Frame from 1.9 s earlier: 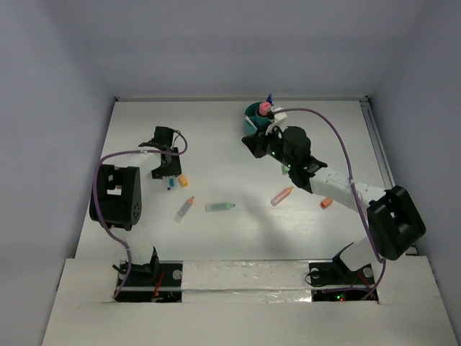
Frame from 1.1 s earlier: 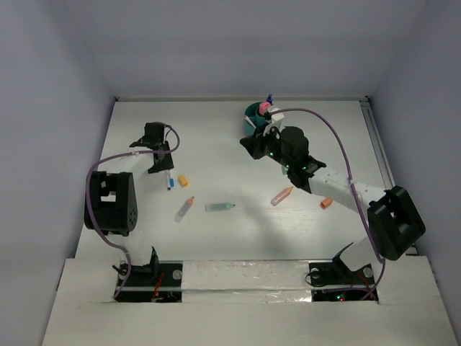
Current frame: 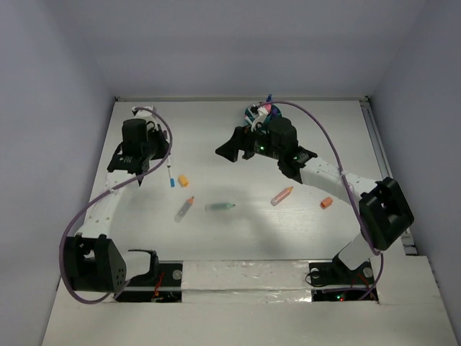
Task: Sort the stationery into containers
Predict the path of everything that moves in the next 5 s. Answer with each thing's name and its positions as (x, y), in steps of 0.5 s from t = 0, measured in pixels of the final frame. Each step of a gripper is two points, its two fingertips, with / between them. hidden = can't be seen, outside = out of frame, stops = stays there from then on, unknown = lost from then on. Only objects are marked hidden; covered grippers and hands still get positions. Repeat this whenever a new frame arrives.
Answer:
white pen with purple end: (156, 124) (200, 162) (202, 162) (205, 159) (228, 140) (256, 117) (263, 117) (259, 119) (254, 122) stops
robot's left gripper: (168, 146)/(170, 146) (202, 156)/(204, 156) (204, 156)/(206, 156) (202, 156)/(210, 158) (197, 152)/(212, 158) (181, 150)/(201, 153) (170, 159)/(191, 158) (159, 163)/(178, 160) (159, 165)/(171, 163) (159, 175)/(168, 173) (162, 174)/(170, 173)
robot's right gripper: (215, 151)/(228, 145) (199, 145)/(211, 143) (200, 146)/(208, 146) (201, 145)/(203, 145) (226, 123)/(228, 123) (260, 97)/(262, 97) (261, 100)/(263, 100) (258, 100)/(260, 100) (249, 100)/(268, 95) (263, 114)/(265, 113) (254, 126)/(256, 125)

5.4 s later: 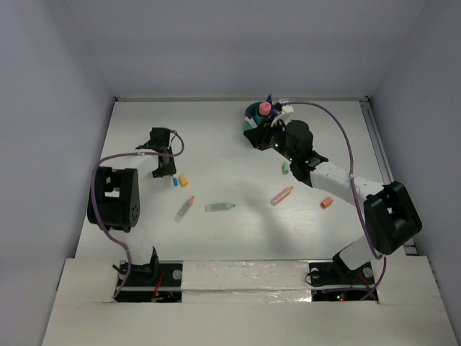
white pen with blue cap: (172, 172) (171, 173) (169, 170) (176, 158) (203, 152) (211, 156) (227, 143) (249, 121) (261, 112) (256, 118) (253, 120)
robot's left gripper: (163, 175)/(170, 174) (163, 164)/(172, 162) (168, 170)/(171, 169) (172, 152)/(174, 151) (206, 151)/(208, 151) (212, 153)/(214, 154) (205, 149)/(218, 153) (198, 147)/(212, 151) stops
robot's right gripper: (244, 132)/(247, 131) (240, 137)/(243, 136) (238, 136)/(242, 135) (217, 140)/(232, 135) (206, 144)/(218, 143) (208, 138)/(209, 138) (218, 131)/(219, 131) (262, 90)/(264, 89) (257, 91)/(259, 91) (253, 102)/(255, 101) (248, 115)/(267, 109)

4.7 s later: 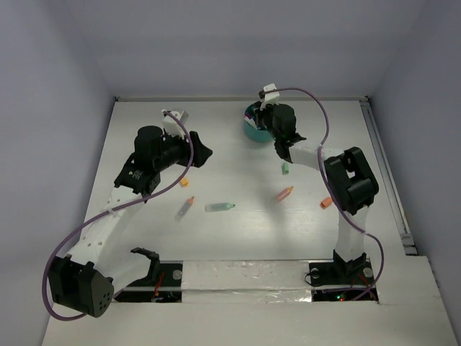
white pen with purple end: (251, 123) (251, 123) (251, 123) (249, 122) (250, 124) (253, 131) (257, 137) (261, 136) (264, 135) (268, 132) (269, 132)
white pen with blue cap: (254, 120) (252, 120) (251, 120) (250, 119) (251, 122) (254, 129) (257, 135) (261, 135) (265, 135) (269, 131) (270, 130)
robot's right gripper: (253, 107)/(256, 106) (254, 112)/(275, 108) (280, 116)/(296, 119) (277, 127)/(291, 130) (276, 123)/(290, 127) (276, 121)/(279, 122) (280, 122)/(280, 122) (271, 117)/(272, 117) (263, 107)/(275, 104) (288, 120)/(288, 120) (236, 191)/(248, 183)

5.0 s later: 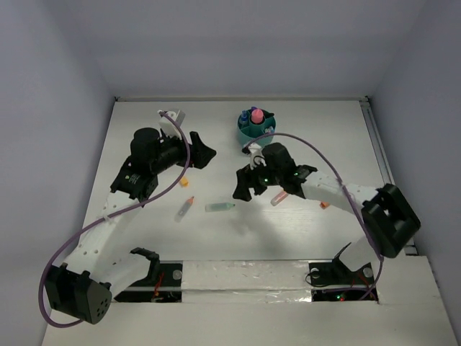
green highlighter: (220, 207) (220, 206) (219, 205) (216, 203) (218, 205) (219, 202) (220, 190) (220, 184) (219, 184) (218, 182) (212, 174)
robot's left gripper: (196, 147)/(215, 151) (193, 145)/(214, 150) (188, 144)/(210, 146) (188, 157)/(209, 157) (187, 166)/(208, 166) (184, 165)/(206, 165) (189, 170)/(208, 169) (205, 180)/(217, 178) (213, 180)/(216, 179) (215, 179)/(217, 178) (207, 167)/(209, 167)
robot's right gripper: (234, 195)/(245, 186) (221, 214)/(230, 197) (222, 206)/(226, 199) (228, 209)/(229, 208) (224, 218)/(231, 203) (219, 208)/(221, 205) (222, 197)/(225, 192) (219, 187)/(221, 182) (218, 188)/(220, 183) (218, 188)/(220, 183) (240, 163)/(244, 158)

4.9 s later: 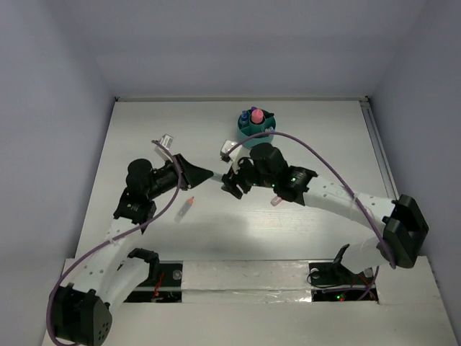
green highlighter: (215, 177) (203, 167) (204, 168) (203, 163) (202, 161) (203, 162) (210, 163) (227, 179) (228, 198) (222, 201) (220, 195)
robot's left gripper: (210, 172)/(212, 172) (199, 163)/(200, 163) (200, 165)/(201, 165) (199, 160)/(199, 160) (195, 159)/(196, 159) (197, 161)/(198, 161) (201, 168)/(202, 168) (210, 183)/(215, 187) (214, 190)/(219, 194) (220, 200)/(223, 204) (222, 203)/(223, 205)
robot's right gripper: (222, 184)/(230, 171) (276, 147)/(287, 146) (281, 158)/(293, 158) (229, 160)/(237, 152) (209, 168)/(213, 159) (202, 163)/(204, 158) (207, 163)/(208, 162) (235, 175)/(235, 174) (234, 191)/(233, 190) (222, 199)/(222, 198) (220, 196)/(219, 195)

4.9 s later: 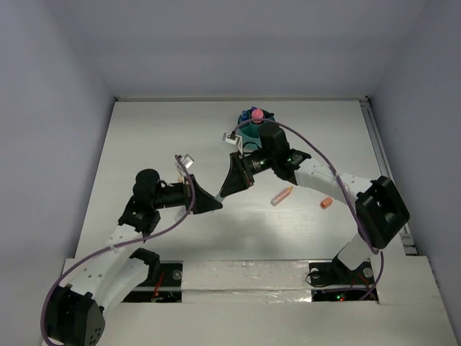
green highlighter: (220, 197) (217, 188) (213, 181) (211, 179) (212, 180) (213, 178) (215, 175) (211, 174) (213, 175) stops
green highlighter cap: hidden hidden (285, 168) (285, 168) (285, 168) (266, 159) (234, 144) (221, 150) (217, 148) stops
robot's left gripper: (222, 203)/(222, 204) (220, 197)/(221, 198) (215, 185)/(216, 186) (213, 186)/(215, 187) (214, 188)/(216, 188) (216, 187)/(217, 188) (219, 181)/(219, 181) (215, 179)/(215, 180) (218, 181)/(218, 181) stops
robot's right gripper: (220, 195)/(220, 195) (221, 186)/(224, 177) (269, 155)/(275, 154) (282, 164)/(295, 163) (283, 166)/(289, 165) (278, 160)/(282, 160) (234, 136)/(235, 136) (220, 144)/(220, 145) (216, 142)/(216, 143) stops

